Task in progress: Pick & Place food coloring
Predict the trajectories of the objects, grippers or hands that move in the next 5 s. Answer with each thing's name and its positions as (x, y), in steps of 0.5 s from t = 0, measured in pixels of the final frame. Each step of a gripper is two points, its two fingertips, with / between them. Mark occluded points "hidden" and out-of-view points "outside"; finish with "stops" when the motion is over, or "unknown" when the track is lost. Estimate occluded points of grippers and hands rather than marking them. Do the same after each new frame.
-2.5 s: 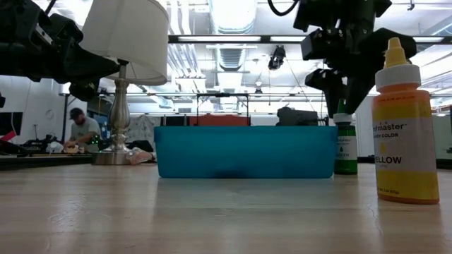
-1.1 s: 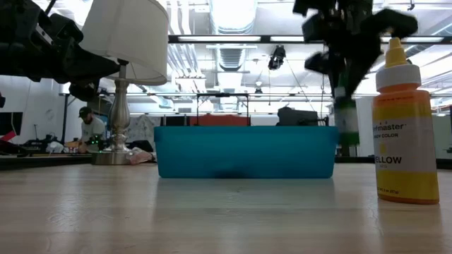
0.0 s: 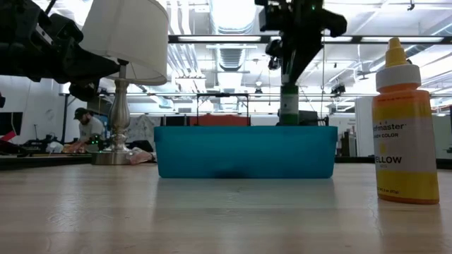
green food coloring bottle: (289, 99) (290, 123) (290, 137) (291, 141) stops
robot's right gripper: (290, 81)/(285, 83) (290, 106)/(285, 107) (292, 123)/(287, 123) (294, 128)/(288, 128) (291, 128)/(284, 128) (289, 116)/(280, 117) (298, 65)/(290, 70) (315, 19)/(302, 30) outside/(326, 5) outside outside/(372, 22)

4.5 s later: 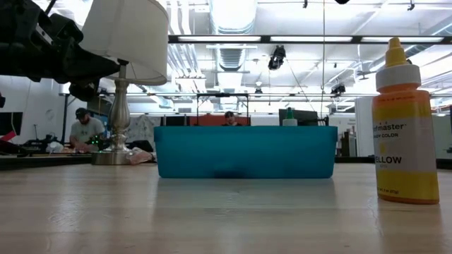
red food coloring bottle: hidden hidden hidden hidden hidden hidden hidden (367, 66) (342, 50) (314, 64) (286, 70)
robot's right gripper: outside outside/(372, 22) (413, 52)/(377, 64) (416, 69)/(371, 81) (423, 98)/(370, 106) (417, 104)/(370, 110) (409, 110)/(387, 113) (401, 83)/(381, 88) (347, 26)/(333, 33) (322, 48)/(312, 51) (293, 55)/(286, 57)

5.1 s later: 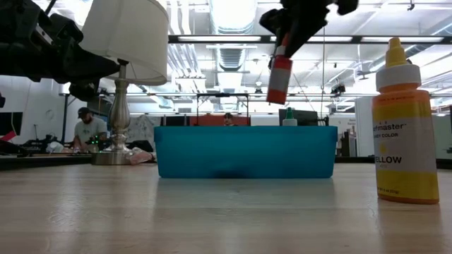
red food coloring bottle: (280, 71) (267, 92) (262, 102) (263, 111) (265, 121) (266, 130) (266, 133) (266, 137) stops
robot's right gripper: (286, 58)/(279, 59) (269, 80)/(264, 80) (264, 90)/(259, 90) (262, 99)/(257, 99) (260, 109)/(255, 109) (267, 117)/(262, 117) (265, 118)/(260, 118) (267, 125)/(262, 125) (269, 127)/(263, 127) (267, 127)/(259, 127) (267, 123)/(260, 123)

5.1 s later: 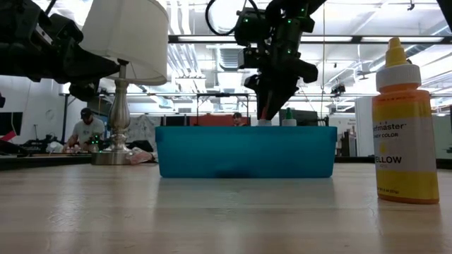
robot's right gripper: (267, 120)/(260, 121) (265, 96)/(259, 97) (295, 19)/(285, 27) outside outside outside outside outside outside outside outside

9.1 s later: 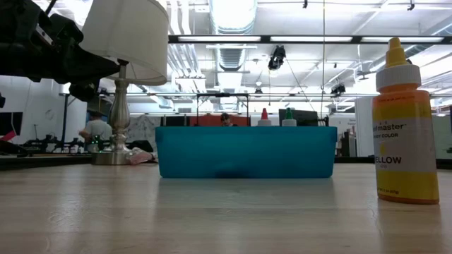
yellow food coloring bottle: hidden hidden hidden (250, 25) (241, 47) (232, 69) (258, 72) (283, 75) (304, 84) (304, 118) (304, 124)
robot's right gripper: outside outside outside (256, 8)/(252, 14) (248, 29)/(244, 33) (238, 55)/(235, 57) (240, 74)/(237, 75) (285, 45)/(278, 49) (308, 68)/(300, 72) (306, 100)/(299, 102) (304, 106)/(296, 107)

